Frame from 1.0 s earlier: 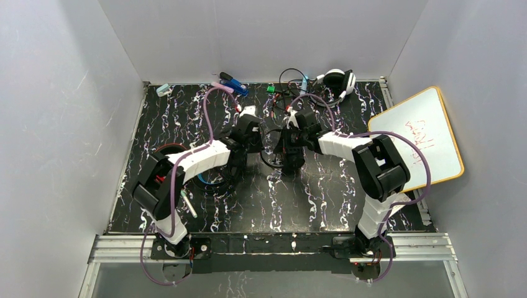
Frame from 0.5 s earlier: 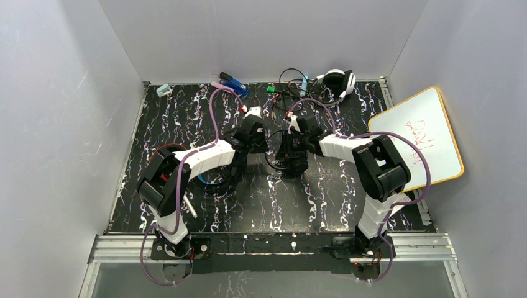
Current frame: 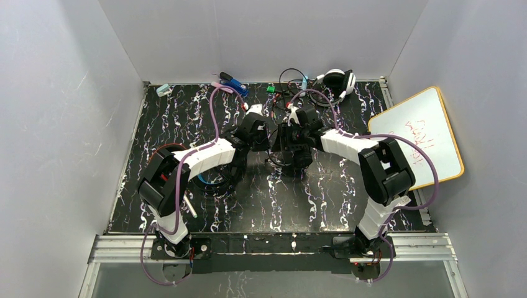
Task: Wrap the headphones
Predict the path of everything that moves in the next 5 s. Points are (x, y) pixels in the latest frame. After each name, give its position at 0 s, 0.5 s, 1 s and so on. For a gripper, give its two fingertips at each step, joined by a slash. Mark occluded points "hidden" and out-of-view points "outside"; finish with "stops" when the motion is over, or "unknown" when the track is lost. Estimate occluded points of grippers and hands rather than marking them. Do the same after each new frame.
black headphones: (288, 148) (291, 144) (285, 136) (254, 109) (212, 112) (197, 119) (191, 126) (192, 128) stops
robot's left gripper: (270, 143)/(270, 143) (270, 138)/(270, 138) (263, 131)/(263, 131) (231, 109)/(231, 109) (191, 116)/(191, 116) (176, 131)/(176, 131) (172, 135)/(173, 134) (160, 142)/(173, 124) (172, 132)/(190, 118) (190, 133)/(212, 128) (187, 140)/(208, 136)
robot's right gripper: (272, 149)/(282, 149) (273, 140)/(282, 140) (280, 113)/(290, 111) (290, 109)/(302, 108) (292, 115)/(304, 113) (292, 116)/(303, 114) (292, 117)/(304, 116) (292, 120)/(306, 118) (294, 129)/(315, 126) (310, 138)/(332, 135) (324, 139)/(346, 138)

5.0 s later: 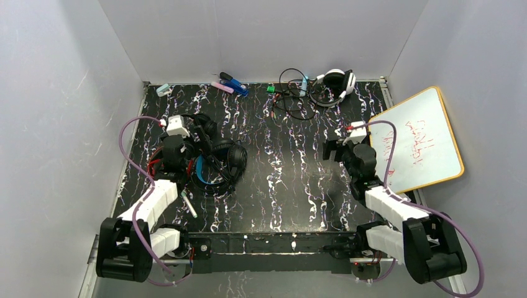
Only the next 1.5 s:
robot's left gripper: (186, 141)/(207, 135) (177, 145)/(198, 139) (176, 152)/(196, 146) (179, 148)/(200, 145)
robot's right gripper: (324, 141)/(347, 139) (337, 151)/(359, 152) (341, 148)/(362, 150) (341, 148)/(362, 150)

